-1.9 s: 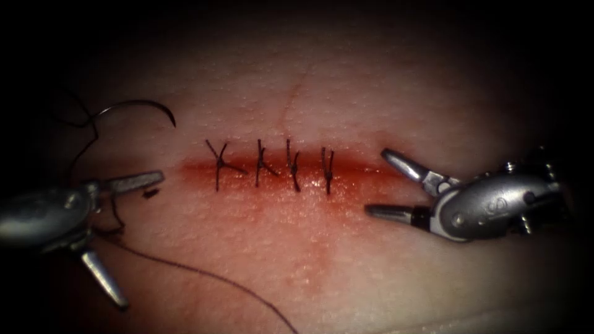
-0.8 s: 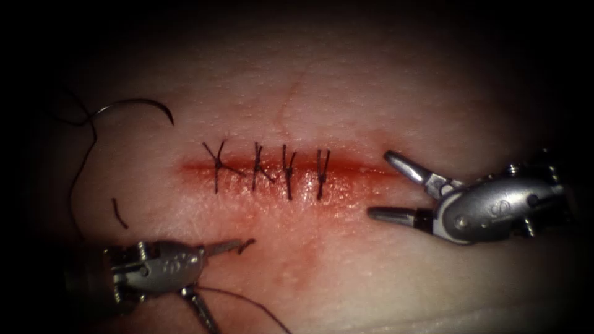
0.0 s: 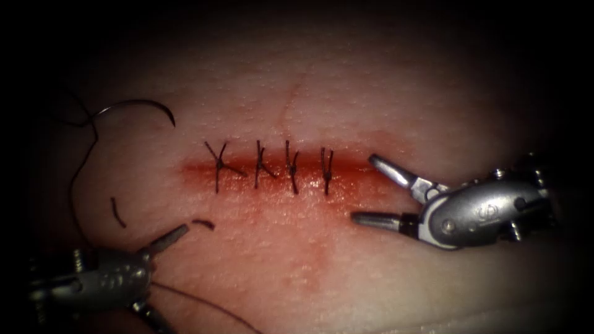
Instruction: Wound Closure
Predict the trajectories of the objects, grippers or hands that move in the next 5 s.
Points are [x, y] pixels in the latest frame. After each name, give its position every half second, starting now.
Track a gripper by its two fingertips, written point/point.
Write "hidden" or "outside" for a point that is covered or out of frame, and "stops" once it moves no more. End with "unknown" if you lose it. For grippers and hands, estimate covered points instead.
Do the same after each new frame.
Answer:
long black suture thread: [87, 241] [81, 243] [76, 245] [74, 246] [74, 245] [75, 242] [75, 240] [85, 243] stops
short black thread offcut: [203, 224] [213, 243] [198, 254] [188, 254] [188, 255] [187, 259] [186, 263] [186, 257] [185, 253] stops
left gripper: [187, 227]/[176, 333] [199, 243]/[196, 333] [186, 253]/[184, 333] [172, 253]/[169, 333] [171, 246]/[166, 333] [169, 234]/[164, 333] [167, 223]/[162, 333] [146, 125]/[150, 253] [151, 75]/[159, 169] [166, 81]/[170, 144] [187, 109]/[188, 133]
right gripper: [370, 158]/[352, 217] [343, 175]/[327, 234] [277, 204]/[268, 253] [216, 218]/[212, 263] [197, 226]/[194, 264] [191, 240]/[189, 262] [186, 253]/[185, 261] [260, 235]/[258, 280] [344, 221]/[339, 283] [389, 218]/[382, 282] [394, 225]/[387, 289]

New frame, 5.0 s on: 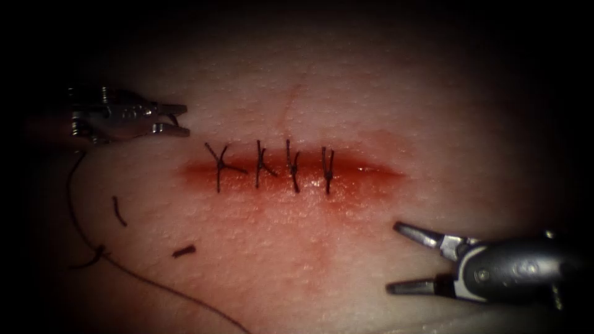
curved suture needle: [145, 111] [129, 110] [190, 145] [241, 175] [248, 180] [250, 179] [256, 182] [295, 180] [381, 150] [401, 118] [393, 107]
long black suture thread: [87, 242] [73, 196] [128, 171] [173, 151] [177, 149] [179, 148] [188, 148] [238, 146] [348, 149] [386, 152] [356, 142]
left gripper: [187, 109]/[188, 133] [175, 122]/[175, 135] [228, 196]/[223, 213] [272, 257]/[264, 277] [278, 266]/[269, 285] [281, 265]/[272, 285] [283, 255]/[263, 297] [288, 204]/[236, 323] [325, 220]/[311, 282] [381, 226]/[379, 266] [378, 212]/[378, 244]
right gripper: [394, 225]/[387, 289] [391, 223]/[383, 287] [329, 178]/[326, 228] [275, 141]/[275, 179] [250, 137]/[253, 171] [233, 140]/[237, 171] [229, 148]/[231, 173] [264, 144]/[265, 154] [360, 103]/[359, 116] [386, 68]/[383, 81] [378, 60]/[374, 75]

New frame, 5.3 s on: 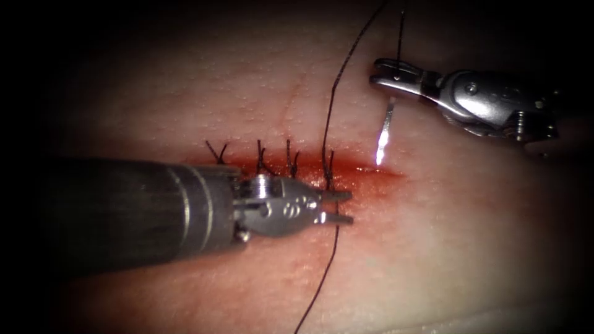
curved suture needle: [391, 108] [382, 108] [374, 108] [367, 134] [360, 160] [368, 164] [401, 135] [379, 117] [365, 113] [361, 112] [359, 117]
long black suture thread: [326, 133] [328, 136] [330, 139] [334, 170] [338, 200] [346, 211] [359, 193] [351, 162] [345, 151] [343, 145] [340, 142]
left gripper: [352, 196]/[353, 221] [351, 197]/[353, 224] [351, 198]/[353, 226] [349, 198]/[352, 227] [347, 198]/[351, 229] [351, 199]/[354, 231] [363, 204]/[366, 236] [357, 207]/[358, 240] [353, 208]/[355, 242] [354, 211]/[356, 245] [354, 212]/[356, 247]
right gripper: [375, 64]/[370, 80] [367, 70]/[362, 87] [358, 75]/[354, 94] [352, 110]/[346, 127] [345, 144]/[339, 160] [349, 154]/[342, 170] [367, 127]/[360, 144] [353, 108]/[348, 125] [343, 90]/[341, 104] [340, 86]/[340, 96] [336, 92]/[336, 100]

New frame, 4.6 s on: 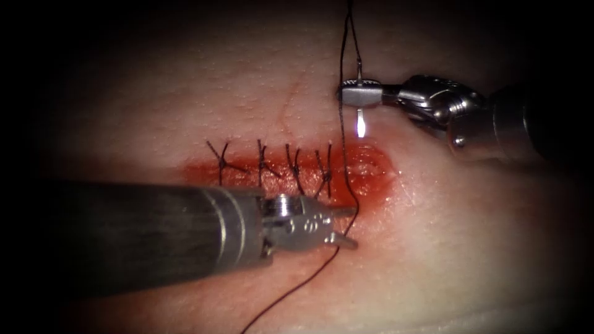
curved suture needle: [360, 111] [358, 118] [358, 113] [357, 109] [355, 108] [353, 109] [350, 109] [357, 103] [358, 97] [368, 101] [358, 123]
long black suture thread: [343, 144] [339, 142] [342, 142] [346, 142] [346, 142] [346, 142] [345, 142] [348, 141] [349, 139] [352, 141] [347, 160]
right gripper: [340, 86]/[340, 96] [335, 94]/[335, 101] [335, 85]/[335, 92] [335, 76]/[334, 83] [333, 76]/[332, 83] [330, 79]/[330, 85] [328, 82]/[328, 87] [335, 75]/[335, 80] [336, 69]/[336, 73] [347, 74]/[347, 79] [332, 107]/[335, 112]

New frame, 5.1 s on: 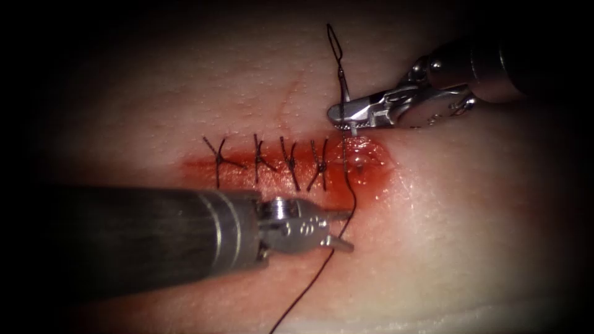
curved suture needle: [354, 127] [359, 134] [362, 131] [363, 130] [364, 134] [365, 152] [365, 148] [366, 145] [366, 145] [366, 146] [363, 157]
long black suture thread: [345, 164] [352, 144] [357, 144] [358, 151] [358, 165] [358, 173] [355, 173] [343, 177] [341, 177] [339, 176] [326, 174]
left gripper: [350, 214]/[353, 249] [348, 215]/[351, 249] [348, 215]/[351, 249] [348, 215]/[350, 249] [348, 216]/[350, 249] [348, 216]/[350, 250] [343, 216]/[343, 250] [339, 173]/[343, 241] [340, 172]/[344, 255] [362, 174]/[361, 235] [377, 185]/[376, 212]
right gripper: [328, 113]/[330, 119] [328, 117]/[329, 101] [334, 92]/[329, 109] [340, 95]/[338, 105] [344, 107]/[344, 112] [347, 125]/[344, 135] [383, 121]/[382, 147] [437, 107]/[436, 128] [432, 111]/[430, 133] [427, 114]/[423, 138] [423, 118]/[418, 143]

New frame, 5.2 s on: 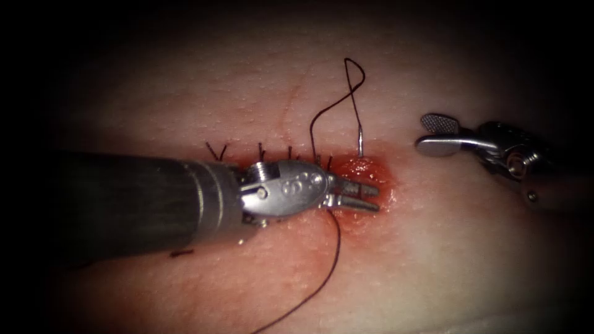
curved suture needle: [361, 164] [359, 210] [350, 187] [348, 117] [338, 86] [349, 104] [355, 132] [358, 150] [359, 152] [369, 164] [400, 162]
long black suture thread: [318, 173] [325, 179] [304, 191] [298, 170] [352, 97] [373, 79] [375, 79] [376, 79] [376, 79] [377, 79] [382, 74]
left gripper: [378, 191]/[378, 208] [378, 219]/[377, 234] [361, 203]/[359, 222] [347, 152]/[345, 178] [334, 129]/[333, 158] [349, 166]/[346, 189] [364, 189]/[361, 208] [373, 205]/[370, 221] [374, 209]/[372, 225] [365, 172]/[354, 250] [364, 166]/[361, 204]
right gripper: [421, 120]/[416, 145] [406, 130]/[400, 155] [401, 143]/[394, 170] [399, 159]/[390, 193] [392, 176]/[382, 215] [382, 182]/[377, 213] [364, 170]/[361, 185] [348, 157]/[346, 163] [336, 143]/[333, 150] [344, 138]/[342, 145] [380, 120]/[379, 130]

